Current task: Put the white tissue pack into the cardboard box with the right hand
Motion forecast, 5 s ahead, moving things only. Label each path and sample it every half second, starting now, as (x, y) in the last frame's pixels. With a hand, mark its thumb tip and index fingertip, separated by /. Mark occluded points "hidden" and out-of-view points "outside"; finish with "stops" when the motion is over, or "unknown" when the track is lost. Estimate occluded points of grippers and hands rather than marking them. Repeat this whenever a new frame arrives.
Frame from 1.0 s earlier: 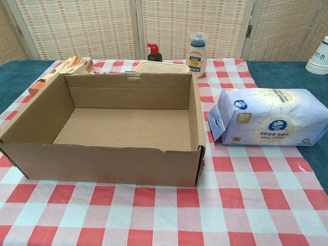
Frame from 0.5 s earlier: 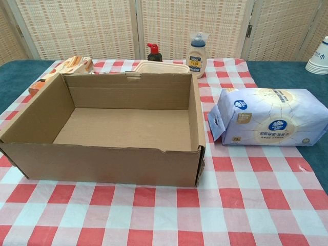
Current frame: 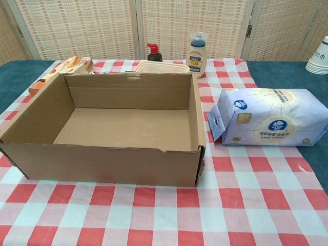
white-lavender tissue pack: (271, 116) (271, 116) (271, 116) (271, 116) (271, 116) (271, 116) (272, 108) (272, 91) (261, 46) (199, 55) (143, 74)
robot hand with orange fingertips: outside (327, 86)/(302, 42) (315, 115)/(268, 74) (303, 117)/(260, 79) (297, 125)/(257, 88) (295, 128)/(259, 91) (294, 118)/(262, 82) (295, 98)/(263, 61) (287, 52)/(256, 11) (221, 60)/(190, 17) (165, 79)/(135, 37)

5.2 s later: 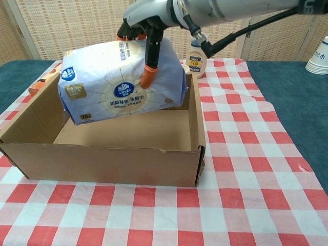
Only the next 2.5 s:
white-lavender tissue pack: (123, 80) (134, 112) (137, 119) stops
robot hand with orange fingertips: (144, 86)/(116, 45) (137, 92)/(106, 47) (181, 63)/(147, 14) outside outside outside

